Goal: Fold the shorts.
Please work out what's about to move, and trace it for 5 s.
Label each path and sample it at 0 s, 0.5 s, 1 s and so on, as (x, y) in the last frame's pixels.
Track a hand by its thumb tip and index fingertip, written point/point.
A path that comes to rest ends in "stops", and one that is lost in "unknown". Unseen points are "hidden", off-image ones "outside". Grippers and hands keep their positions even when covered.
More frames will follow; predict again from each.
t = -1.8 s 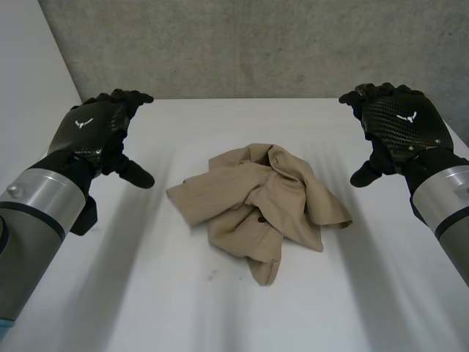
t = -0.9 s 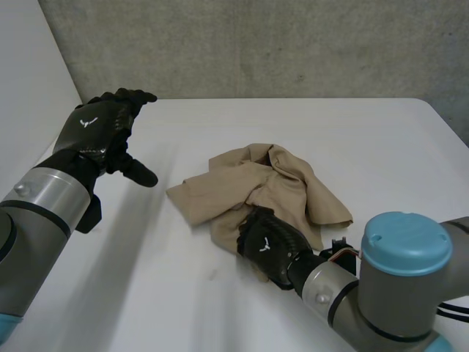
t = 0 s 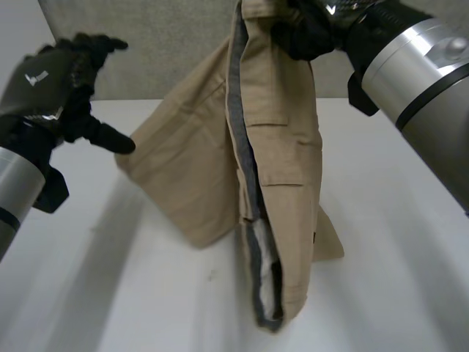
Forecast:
tan shorts: (242, 158) (304, 180) (342, 229) (350, 238) (349, 238) (348, 236) (343, 225) (325, 195) (313, 195) (302, 211) (286, 153)
left robot hand: (132, 148)/(126, 45) (144, 164)/(143, 73) (169, 189)/(174, 101) (227, 224)/(239, 157) (280, 245)/(293, 216) (268, 232)/(284, 188) (252, 227)/(267, 167) (246, 255)/(243, 190) (249, 255)/(241, 210) (203, 214)/(205, 191) (157, 191)/(161, 170)
right robot hand: (277, 33)/(282, 11) (385, 95)/(390, 65) (345, 186)/(311, 125) (357, 256)/(322, 190) (378, 311)/(349, 246) (374, 303)/(351, 257) (370, 263)/(352, 233) (343, 156)/(327, 128) (316, 142)/(300, 112) (320, 179)/(303, 149) (328, 211)/(309, 183)

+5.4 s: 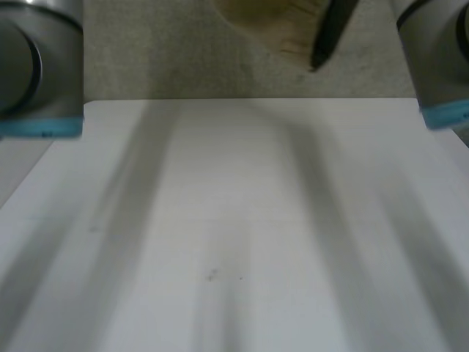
tan shorts: (282, 11) (253, 177) (256, 180) (256, 180) (250, 167) (245, 156) (243, 145) (242, 134) (254, 216) (257, 248) (257, 227)
left robot hand: outside (169, 205)/(177, 183) (169, 202)/(177, 182) (168, 200)/(175, 180) (151, 188)/(158, 167) (138, 178)/(145, 155) (137, 174)/(146, 151) (137, 170)/(147, 147) (154, 274)/(166, 257) (153, 285)/(170, 265) (171, 225)/(172, 194)
right robot hand: outside (306, 184)/(287, 159) (328, 183)/(317, 132) (325, 238)/(320, 195) (339, 189)/(329, 155) (351, 147)/(336, 121) (353, 136)/(338, 113) (355, 126)/(339, 104) (360, 245)/(338, 223) (363, 275)/(337, 255) (345, 229)/(324, 210)

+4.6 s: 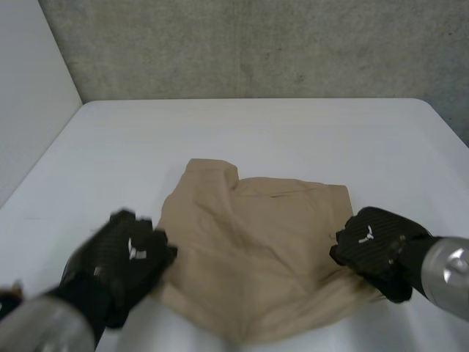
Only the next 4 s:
tan shorts: (258, 253) (257, 221) (257, 197) (259, 203) (261, 204) (276, 207) (283, 211) (264, 213) (261, 221)
left robot hand: (152, 285)/(171, 263) (176, 210)/(173, 177) (190, 144)/(176, 99) (170, 139)/(180, 81) (158, 212)/(172, 149) (157, 224)/(172, 161) (152, 232)/(168, 164) (191, 206)/(211, 134) (222, 225)/(240, 161)
right robot hand: (363, 277)/(336, 258) (340, 217)/(321, 198) (327, 164)/(312, 137) (345, 164)/(326, 106) (352, 237)/(338, 194) (370, 212)/(361, 192) (316, 195)/(292, 168) (273, 206)/(250, 156) (306, 205)/(286, 143)

